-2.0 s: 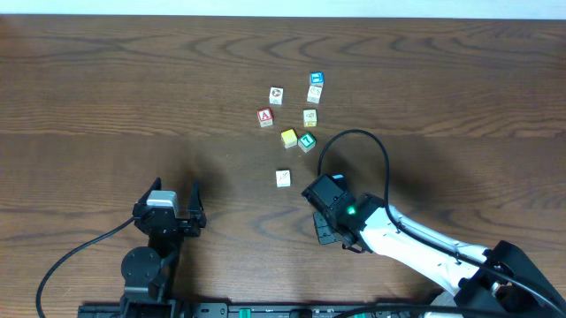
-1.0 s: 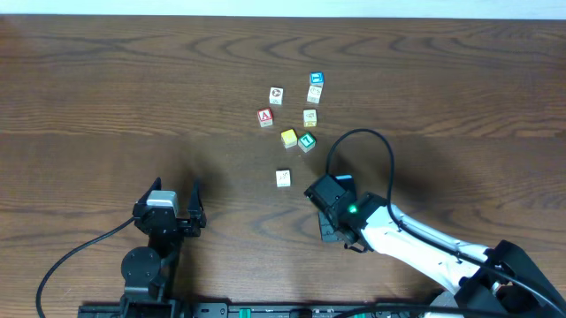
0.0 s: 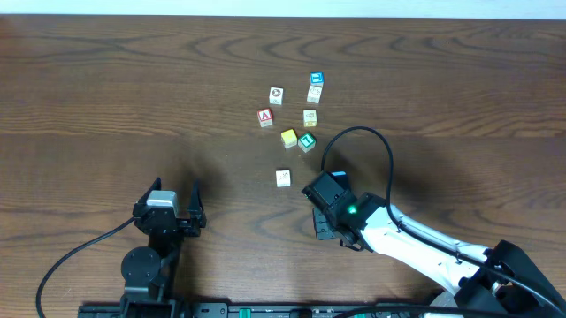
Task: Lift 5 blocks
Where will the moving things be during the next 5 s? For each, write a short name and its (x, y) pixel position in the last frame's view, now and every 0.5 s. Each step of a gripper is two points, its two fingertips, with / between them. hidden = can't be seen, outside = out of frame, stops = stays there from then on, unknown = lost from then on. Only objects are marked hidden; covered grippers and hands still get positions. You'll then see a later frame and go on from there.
robot's right gripper: (331, 220)/(331, 220) (342, 222)/(342, 222) (340, 215)/(340, 215) (336, 214)/(336, 214) (332, 212)/(332, 212) (335, 216)/(335, 216) (334, 211)/(334, 211) (333, 209)/(333, 209) (346, 221)/(346, 221) (351, 201)/(351, 201) (347, 196)/(347, 196)

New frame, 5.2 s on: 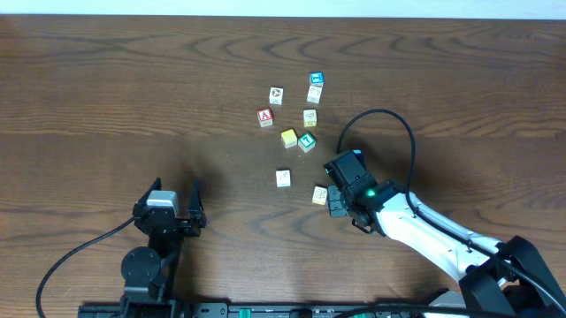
green-topped block: (307, 142) (307, 142) (307, 142) (307, 142) (307, 142) (307, 142) (307, 147) (309, 151) stops
robot's right gripper: (344, 195)/(344, 195) (341, 194)/(341, 194) (355, 201)/(355, 201) (363, 204)/(363, 204) (318, 133)/(347, 125) (300, 131)/(319, 122) (303, 143)/(318, 135) (310, 146)/(314, 144) (303, 149)/(323, 139) (302, 146)/(325, 134) (301, 149)/(320, 138)

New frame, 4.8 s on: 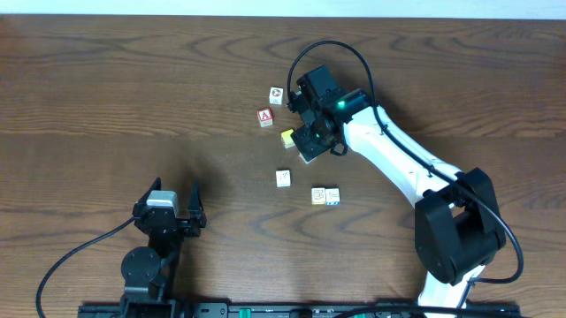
green-topped block: (308, 154) (307, 155) hidden hidden hidden hidden (300, 185) hidden hidden hidden hidden
robot's right gripper: (300, 148)/(321, 135) (301, 153)/(319, 142) (302, 160)/(314, 152) (305, 158)/(312, 154) (302, 166)/(310, 163) (293, 185)/(301, 182) (295, 190)/(306, 188) (291, 188)/(306, 185) (295, 184)/(311, 181) (292, 182)/(318, 176) (292, 175)/(318, 167)

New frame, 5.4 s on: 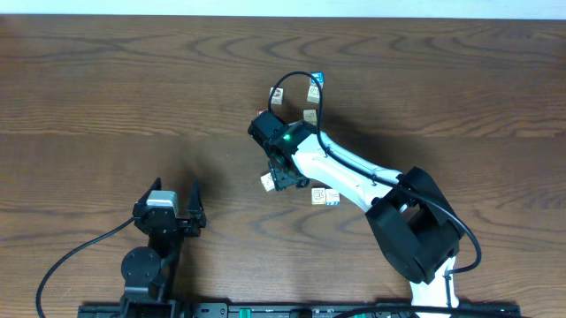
green-topped block: hidden hidden hidden (306, 168) (306, 170) (306, 170) (305, 172) (305, 173) (306, 178) (305, 179) (302, 181)
robot's right gripper: (286, 177)/(317, 169) (283, 178)/(315, 169) (284, 178)/(317, 169) (289, 160)/(314, 154) (298, 157)/(299, 157) (303, 154)/(303, 154) (311, 159)/(311, 159) (307, 157)/(307, 157) (302, 166)/(302, 166) (313, 163)/(313, 163) (310, 169)/(310, 169)

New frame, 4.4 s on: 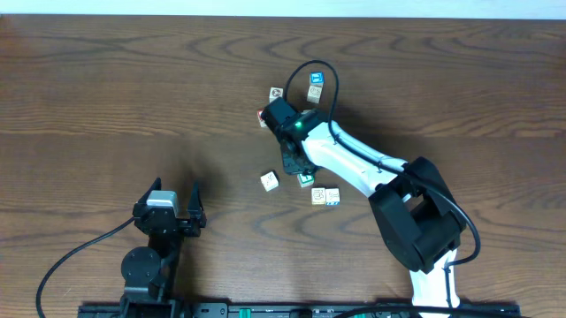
green-topped block: (306, 178) (303, 181) (301, 182) (298, 182) (296, 183) (295, 185) stops
robot's right gripper: (309, 162)/(309, 162) (310, 168)/(310, 168) (312, 172)/(312, 172) (307, 180)/(307, 180) (307, 161)/(307, 161) (297, 168)/(297, 168) (299, 174)/(299, 174) (291, 168)/(291, 168) (285, 177)/(285, 177) (285, 182)/(285, 182) (295, 170)/(295, 170)

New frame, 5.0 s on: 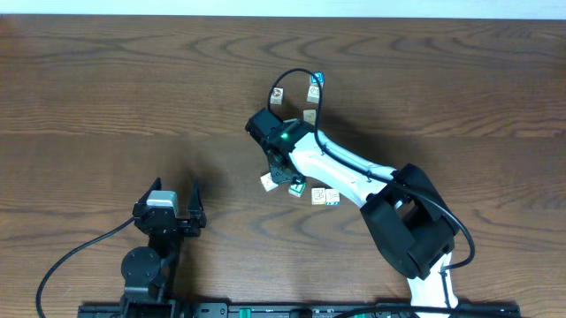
robot's right gripper: (295, 170)/(295, 170) (290, 177)/(290, 177) (292, 177)/(292, 177) (301, 180)/(301, 180) (300, 179)/(300, 179) (286, 179)/(286, 179) (287, 194)/(287, 194) (293, 193)/(293, 193) (294, 192)/(294, 192) (296, 191)/(296, 191) (293, 187)/(293, 187)

